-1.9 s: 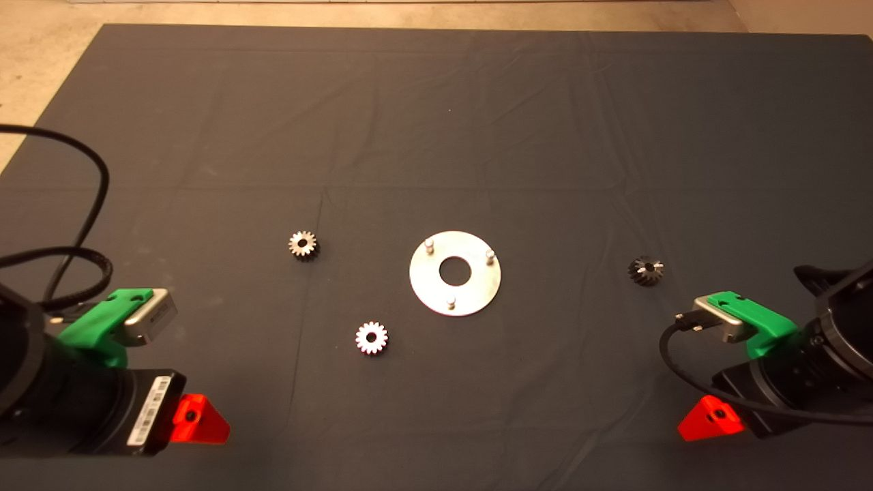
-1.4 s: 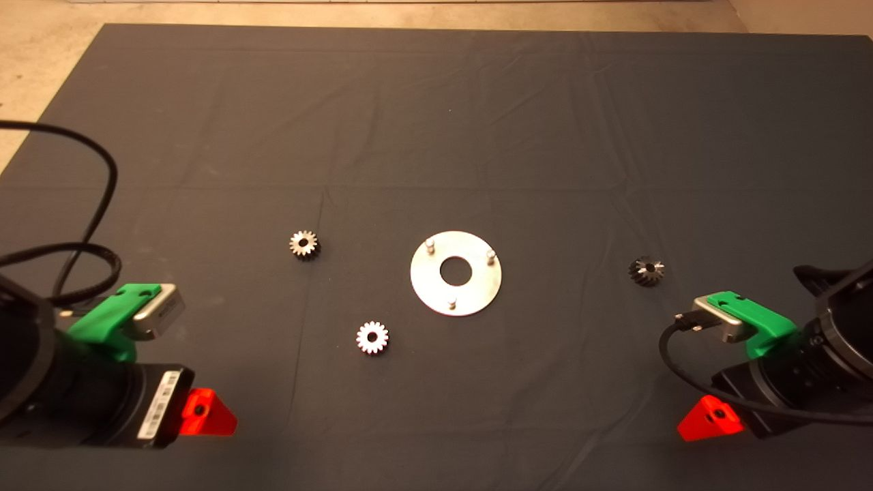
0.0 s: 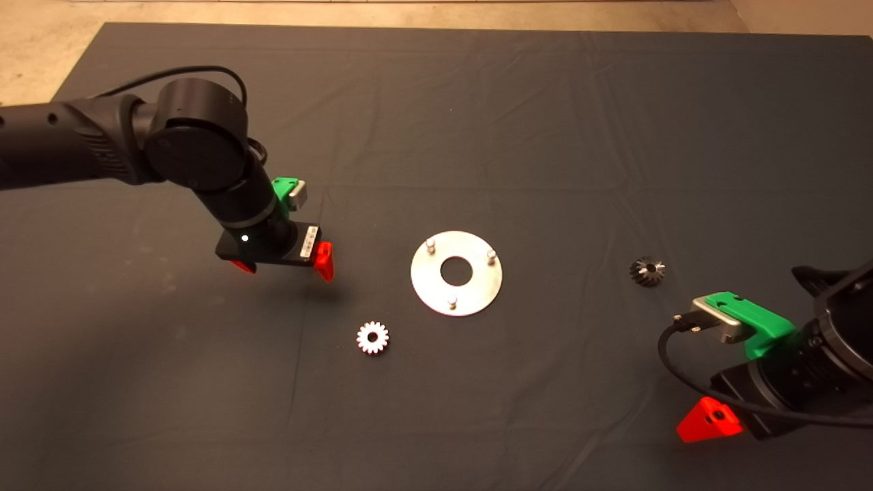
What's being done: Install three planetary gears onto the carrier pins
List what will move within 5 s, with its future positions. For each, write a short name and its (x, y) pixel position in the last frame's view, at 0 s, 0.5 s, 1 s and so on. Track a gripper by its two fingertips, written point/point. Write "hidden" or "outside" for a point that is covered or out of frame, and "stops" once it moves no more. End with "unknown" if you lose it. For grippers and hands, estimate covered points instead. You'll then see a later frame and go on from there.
robot's left gripper: (259, 267)/(323, 269) (250, 252)/(314, 251) (264, 244)/(324, 238) (272, 250)/(331, 245) (274, 252)/(332, 248) (279, 249)/(330, 249) (284, 248)/(329, 248) (287, 245)/(326, 245) (291, 245)/(323, 245) stops

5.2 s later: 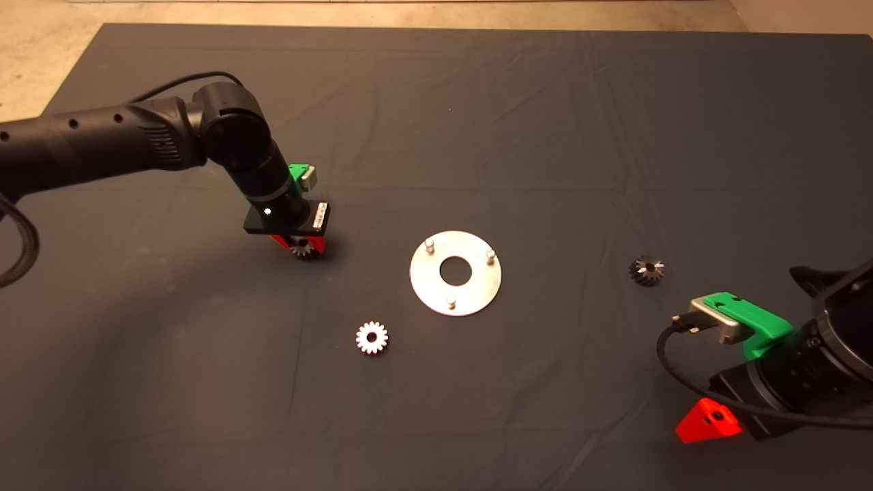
small silver gear: (303, 245) (316, 249) (331, 240) (352, 215) (366, 229) (396, 224) (413, 223) (424, 242) (426, 243) stops
robot's left gripper: (296, 245)/(318, 245) (301, 245)/(321, 245) (333, 251)/(352, 254) (344, 214)/(365, 217) (362, 229)/(385, 229) (392, 224)/(414, 223) (412, 228)/(433, 226) (414, 240)/(436, 239) (418, 240)/(438, 238) stops

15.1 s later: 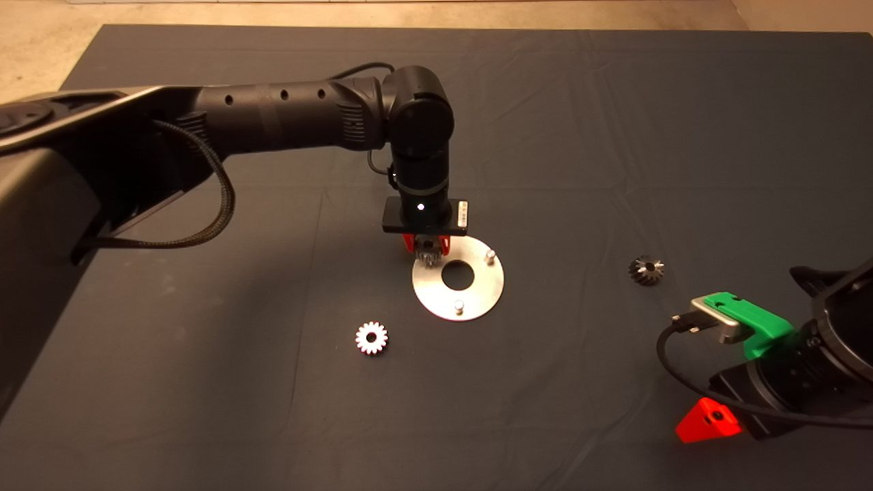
robot's left gripper: (421, 249)/(441, 249) (419, 250)/(441, 250) (405, 230)/(437, 231) (355, 270)/(400, 270) (318, 316)/(370, 311) (310, 321)/(366, 318) (334, 336)/(389, 336) (347, 334)/(400, 336) (349, 331)/(400, 334) stops

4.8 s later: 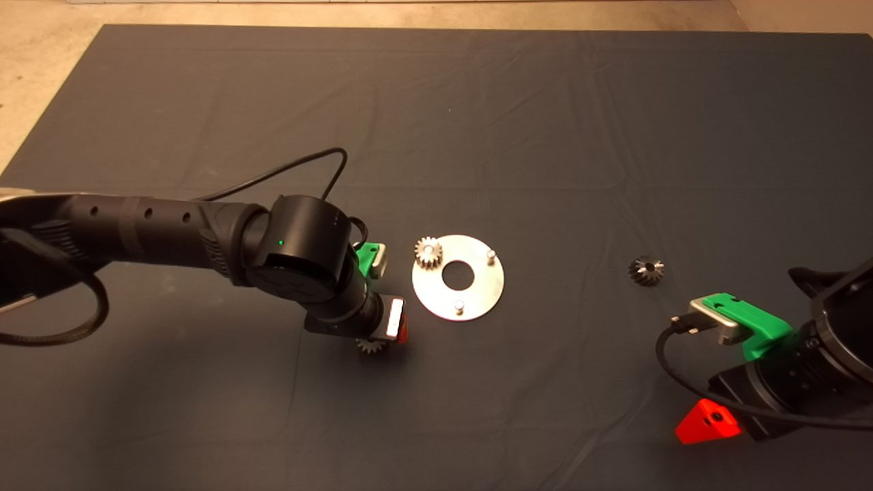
robot's left gripper: (347, 327)/(397, 330) (347, 324)/(397, 328) (354, 333)/(403, 339) (357, 332)/(400, 336) (361, 328)/(398, 332) (361, 334)/(398, 338) (362, 339)/(399, 344) (364, 340)/(398, 346) stops

